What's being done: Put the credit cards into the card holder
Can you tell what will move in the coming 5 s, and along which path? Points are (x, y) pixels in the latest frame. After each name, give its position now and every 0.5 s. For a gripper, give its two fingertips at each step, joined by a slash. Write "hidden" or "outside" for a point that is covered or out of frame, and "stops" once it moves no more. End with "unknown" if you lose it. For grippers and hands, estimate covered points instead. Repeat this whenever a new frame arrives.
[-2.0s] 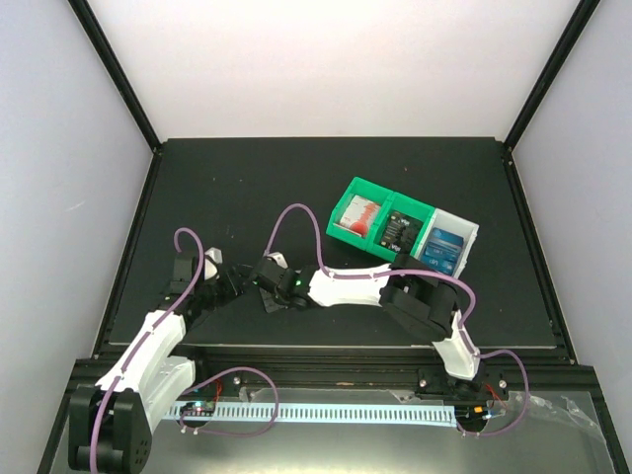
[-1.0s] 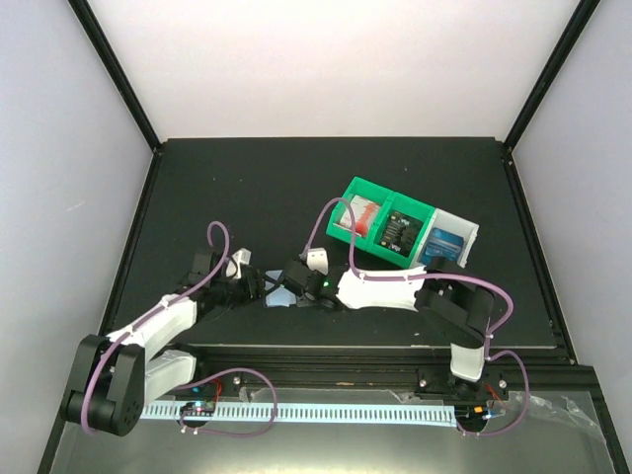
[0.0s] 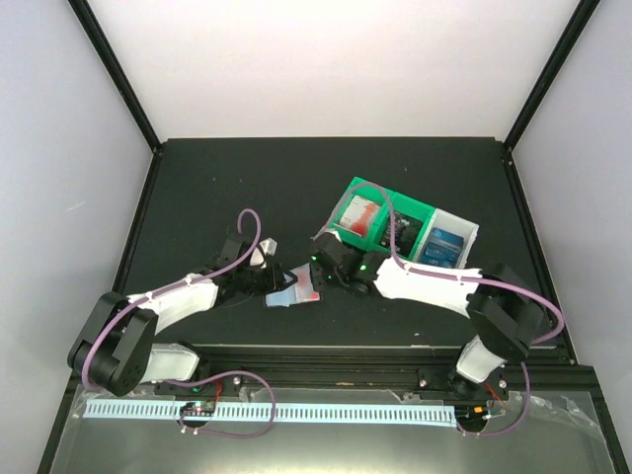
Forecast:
left gripper: (297, 278)/(296, 281) (295, 278)/(294, 281) (294, 278)/(293, 281) (293, 279)/(292, 282) (293, 280)/(292, 283) (289, 282)/(288, 285) (287, 282)/(286, 285) (284, 278)/(283, 281) (282, 276)/(281, 279) (284, 279)/(283, 282) (286, 282)/(285, 285)
right gripper: (311, 276)/(313, 283) (298, 279)/(301, 285) (295, 279)/(298, 285) (297, 279)/(300, 285) (295, 280)/(298, 286) (285, 280)/(287, 286) (282, 282)/(283, 287) (281, 281)/(282, 284) (282, 277)/(283, 280) (289, 279)/(290, 283) (297, 281)/(298, 286)

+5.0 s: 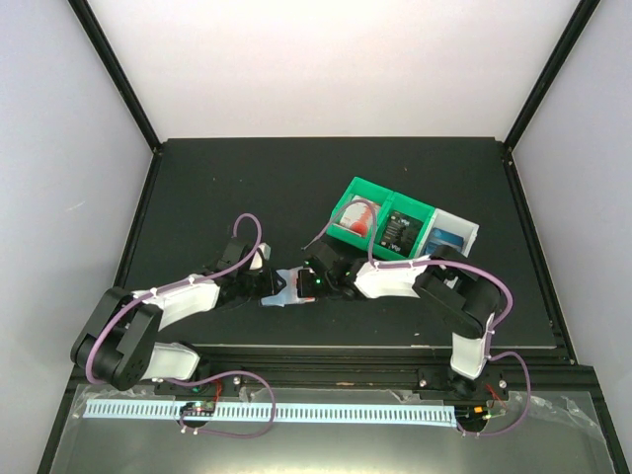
green and white three-compartment bin: (402, 228) (402, 228) (402, 228) (402, 228) (401, 230) (400, 232) (393, 229) (386, 227) (380, 224) stops
blue credit card: (444, 243) (444, 243) (444, 243) (444, 243) (443, 247) (441, 252) (434, 251) (426, 251) (419, 251) stops
left gripper: (286, 282)/(285, 285) (291, 284)/(290, 287) (296, 284)/(295, 287) (304, 284)/(303, 287) (305, 275)/(303, 280) (306, 265)/(303, 273) (314, 258)/(311, 265) (322, 250)/(319, 257) (330, 243)/(327, 249) (334, 239)/(332, 245) (336, 237)/(334, 243)
right gripper: (297, 281)/(298, 286) (302, 279)/(304, 285) (310, 276)/(311, 282) (322, 265)/(323, 272) (374, 252)/(377, 256) (426, 238)/(432, 240) (423, 241)/(429, 244) (418, 245)/(424, 247) stops

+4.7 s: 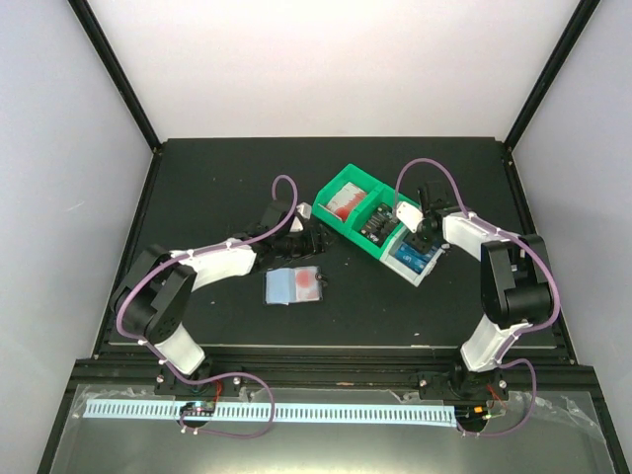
green and white three-compartment bin: (380, 224) (381, 224) (382, 222) (385, 220) (389, 217) (391, 213) (394, 211) stops
blue credit card: (419, 251) (419, 250) (421, 248) (425, 244) (429, 239) (432, 233) (435, 228) stops
right gripper: (414, 247)/(420, 250) (416, 246)/(422, 249) (419, 244)/(425, 247) (423, 239)/(430, 243) (426, 235)/(433, 239) (429, 229)/(436, 233) (433, 223)/(440, 227) (435, 219)/(442, 221) (434, 218)/(439, 220) stops

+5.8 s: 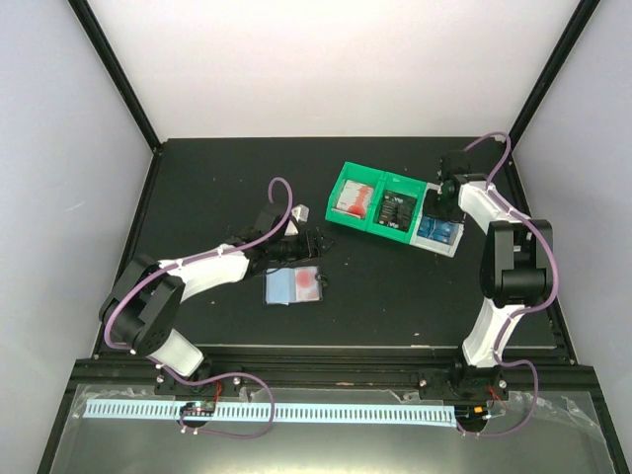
blue credit card: (438, 223) (381, 233) (324, 242) (317, 237) (314, 236) (310, 235) (310, 231) (312, 226) (312, 225) (309, 229) (309, 235)
blue credit card: hidden hidden (320, 242) (315, 234) (312, 233) (309, 232) (310, 228) (312, 224) (312, 223) (309, 226) (309, 231)
left gripper: (335, 241)/(333, 245) (324, 245)/(322, 250) (313, 250)/(312, 255) (315, 247)/(314, 251) (312, 243)/(311, 246) (308, 242)/(307, 245) (305, 241)/(304, 244) (301, 240)/(301, 244) (301, 240)/(301, 244) (302, 242)/(301, 246) (300, 245)/(300, 248)
right gripper: (434, 216)/(436, 219) (380, 224)/(381, 227) (326, 231)/(327, 234) (317, 224)/(318, 227) (314, 229)/(315, 232) (315, 236)/(316, 239) (316, 232)/(317, 235) (317, 228)/(318, 231) (318, 227)/(319, 230) (315, 230)/(316, 233) (315, 236)/(316, 239)

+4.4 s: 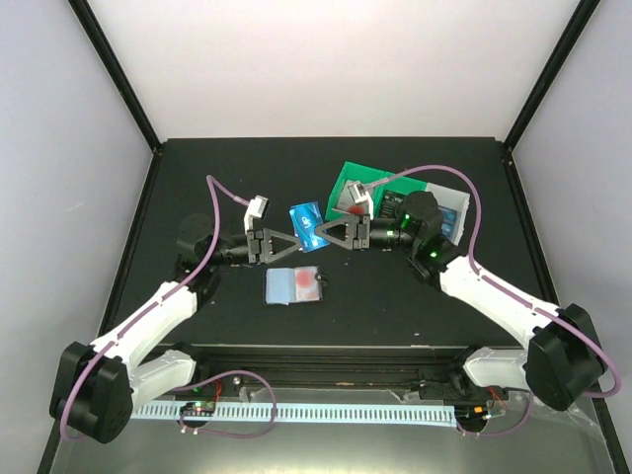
blue credit card: (309, 228) (309, 233) (311, 241) (314, 250) (319, 246) (306, 274) (300, 277) (298, 276) hidden hidden hidden
blue credit card: (309, 225) (309, 229) (299, 221) (285, 207) (273, 223) (281, 277) (287, 284) (289, 281) (284, 281) (284, 282) (292, 282)
left gripper: (302, 242)/(301, 246) (300, 245)/(300, 248) (290, 234)/(289, 237) (275, 217)/(274, 220) (265, 232)/(264, 235) (274, 284)/(273, 287) (281, 290)/(280, 293) (283, 287)/(282, 290) (279, 289)/(278, 292) (280, 290)/(279, 293) (286, 289)/(285, 292)
right gripper: (315, 229)/(316, 232) (315, 234)/(316, 237) (317, 242)/(318, 245) (320, 251)/(321, 254) (323, 248)/(324, 251) (308, 275)/(309, 278) (300, 279)/(301, 282) stops

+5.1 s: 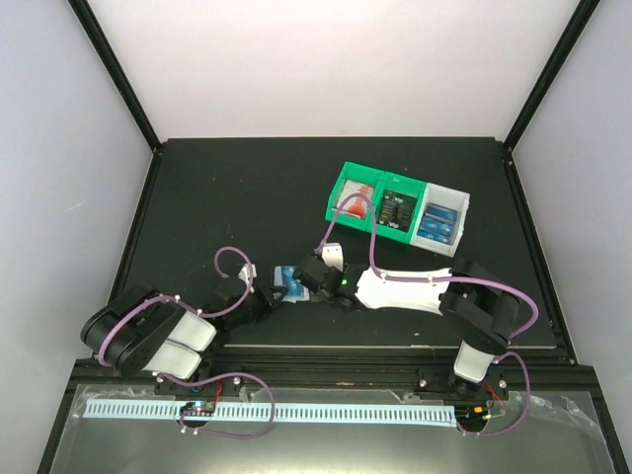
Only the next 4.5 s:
blue credit card: (293, 281) (292, 278) (294, 280) (296, 282) (298, 282) (300, 282) (302, 282) (305, 282) (309, 282) (310, 284)
left gripper: (287, 288)/(286, 291) (288, 285)/(287, 288) (290, 288)/(289, 291) (291, 289)/(290, 292) (292, 289)/(291, 292) (294, 289)/(293, 292) (296, 289)/(295, 292) (299, 289)/(298, 292) (306, 289)/(305, 292) (310, 285)/(309, 289)

